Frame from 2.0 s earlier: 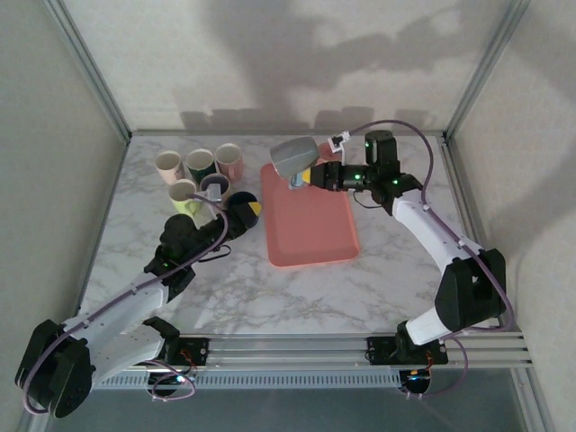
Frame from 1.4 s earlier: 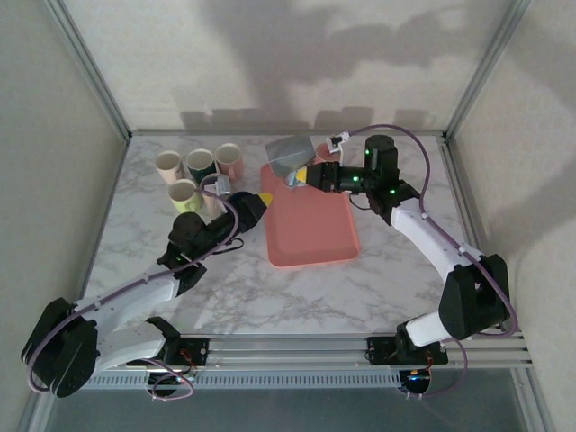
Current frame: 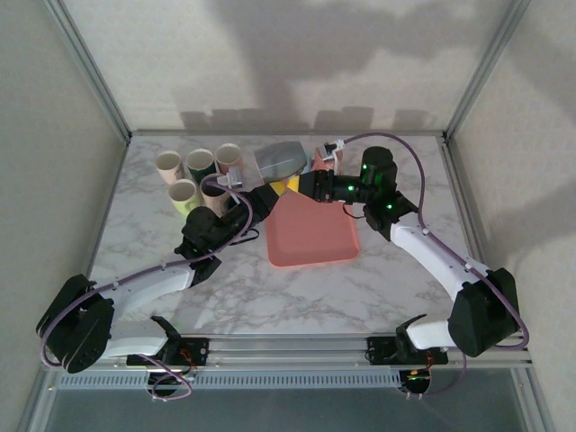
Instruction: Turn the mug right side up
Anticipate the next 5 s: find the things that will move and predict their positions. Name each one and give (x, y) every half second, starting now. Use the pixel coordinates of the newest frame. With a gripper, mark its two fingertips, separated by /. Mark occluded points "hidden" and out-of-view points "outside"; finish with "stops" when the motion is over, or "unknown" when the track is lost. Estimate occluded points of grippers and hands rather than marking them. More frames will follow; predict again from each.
grey mug: (280, 161) (275, 168) (265, 170) (233, 190) (200, 202) hidden hidden hidden hidden hidden (197, 240)
robot's left gripper: (283, 185)/(283, 185) (278, 190)/(280, 189) (266, 190)/(268, 189) (237, 205)/(241, 204) (205, 227)/(209, 226) (195, 243)/(199, 241) (196, 250)/(199, 249) (197, 254)/(201, 252) (193, 255)/(206, 251) (202, 239)/(216, 234) (237, 210)/(248, 206)
robot's right gripper: (288, 185)/(289, 185) (290, 191)/(296, 192) (301, 199)/(313, 198) (303, 201)/(317, 201) (303, 199)/(317, 199) (302, 201)/(317, 202) (302, 201)/(316, 201) (301, 201)/(316, 202) (301, 201)/(316, 202) (306, 198)/(322, 198) (315, 196)/(333, 196)

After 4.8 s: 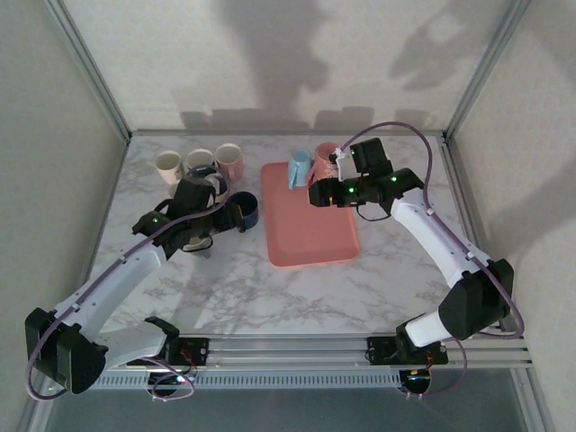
light blue mug: (299, 168) (299, 168) (299, 168) (300, 168) (301, 167) (301, 168) (297, 171) (293, 169) (290, 162) (287, 156) (280, 158)
robot's left gripper: (224, 217)/(237, 213) (249, 206)/(259, 203) (278, 182)/(291, 184) (292, 174)/(304, 177) (292, 174)/(302, 177) (295, 177)/(298, 178) (293, 182)/(295, 182) (288, 189)/(290, 190) (283, 175)/(286, 175) (282, 172)/(284, 171) (279, 168)/(280, 168)
robot's right gripper: (311, 197)/(329, 197) (316, 190)/(336, 192) (329, 185)/(351, 190) (342, 189)/(363, 198) (341, 190)/(363, 198) (341, 189)/(362, 197) (342, 192)/(362, 199) (335, 197)/(353, 207) (327, 198)/(340, 208) (325, 191)/(333, 201) (323, 186)/(326, 194)

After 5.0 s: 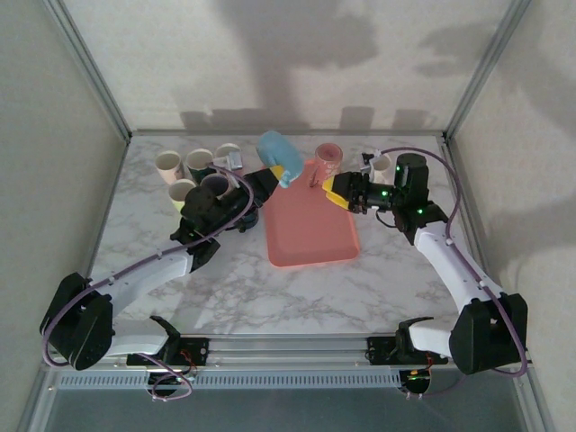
light blue mug: (280, 158) (270, 160) (275, 162) (281, 152) (288, 147) (295, 143) (301, 139) (303, 138) (304, 139) (302, 141) (300, 149)
robot's left gripper: (279, 168)/(280, 168) (278, 167)/(279, 167) (283, 170)/(283, 170) (288, 161)/(288, 160) (297, 156)/(297, 156) (302, 153)/(302, 153) (304, 147)/(304, 147) (305, 147)/(304, 147) (301, 143)/(300, 143) (304, 149)/(300, 146) (286, 166)/(295, 162)
robot's right gripper: (323, 186)/(327, 194) (310, 185)/(312, 192) (310, 180)/(312, 188) (310, 177)/(310, 186) (313, 173)/(312, 181) (317, 161)/(314, 169) (315, 158)/(311, 165) (317, 150)/(314, 155) (317, 148)/(316, 149) (312, 148)/(312, 148) (307, 150)/(307, 150)

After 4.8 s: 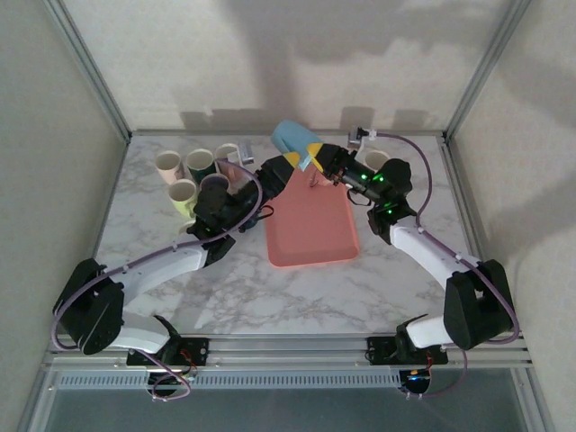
light blue mug: (298, 142) (303, 158) (320, 172) (372, 192) (404, 198) (414, 196) (413, 191) stops
robot's left gripper: (295, 161)/(297, 156) (268, 171)/(285, 172) (258, 183)/(283, 191) (256, 186)/(284, 199) (257, 189)/(284, 203) (262, 195)/(288, 209) (269, 200)/(293, 215) (272, 200)/(296, 215) (272, 199)/(297, 214) (277, 188)/(302, 204) (295, 172)/(315, 186)
robot's right gripper: (308, 148)/(308, 149) (306, 158)/(307, 159) (323, 173)/(324, 174) (367, 190)/(369, 191) (393, 193)/(395, 193) (406, 189)/(408, 189) (403, 183)/(405, 183) (401, 183)/(406, 183) (404, 174)/(416, 175) (376, 173)/(390, 180) (367, 182)/(382, 191)

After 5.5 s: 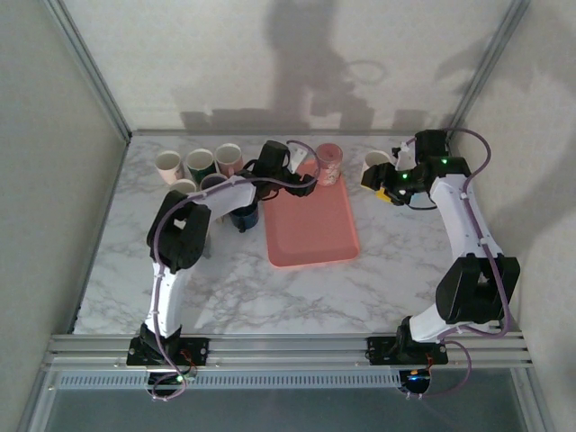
pink patterned mug: (327, 165) (327, 165) (327, 165) (327, 165) (328, 164) (327, 173) (327, 155) (326, 139) (321, 121) (315, 114) (311, 113)
robot's left gripper: (294, 169)/(314, 181) (302, 167)/(318, 178) (308, 167)/(320, 176) (316, 172)/(321, 176) (318, 174)/(321, 175) (317, 182)/(319, 184) (316, 171)/(318, 173) (315, 151)/(318, 152) (312, 141)/(314, 143) (308, 135)/(310, 136) (305, 136)/(306, 137)
robot's right gripper: (362, 185)/(376, 194) (360, 185)/(374, 195) (361, 186)/(374, 196) (364, 186)/(377, 196) (364, 190)/(376, 200) (363, 191)/(375, 202) (360, 187)/(371, 198) (358, 182)/(366, 193) (349, 177)/(355, 186) (343, 168)/(347, 172) (330, 161)/(333, 161)

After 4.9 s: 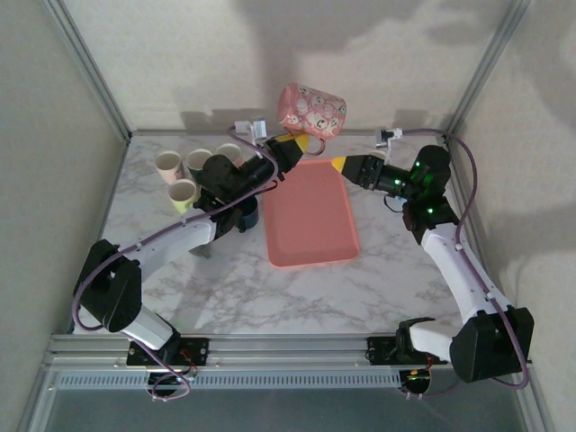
pink patterned mug: (311, 113) (310, 111) (308, 110) (306, 110) (304, 110) (303, 110) (303, 115) (321, 138) (338, 161) (355, 181) (368, 190)
robot's left gripper: (305, 136)/(307, 137) (303, 134)/(305, 135) (302, 133)/(303, 134) (302, 134)/(303, 135) (300, 134)/(301, 136) (297, 133)/(303, 140) (289, 144)/(304, 151) (274, 160)/(296, 171) (265, 175)/(291, 188) (262, 182)/(289, 194) (263, 185)/(290, 197)
robot's right gripper: (333, 162)/(336, 163) (322, 158)/(324, 157) (318, 152)/(319, 151) (310, 144)/(310, 144) (308, 143)/(308, 142) (306, 141)/(306, 142) (305, 143)/(306, 143) (310, 155)/(311, 155) (338, 178)/(341, 178) (370, 201)/(375, 200) (381, 207)/(386, 207)

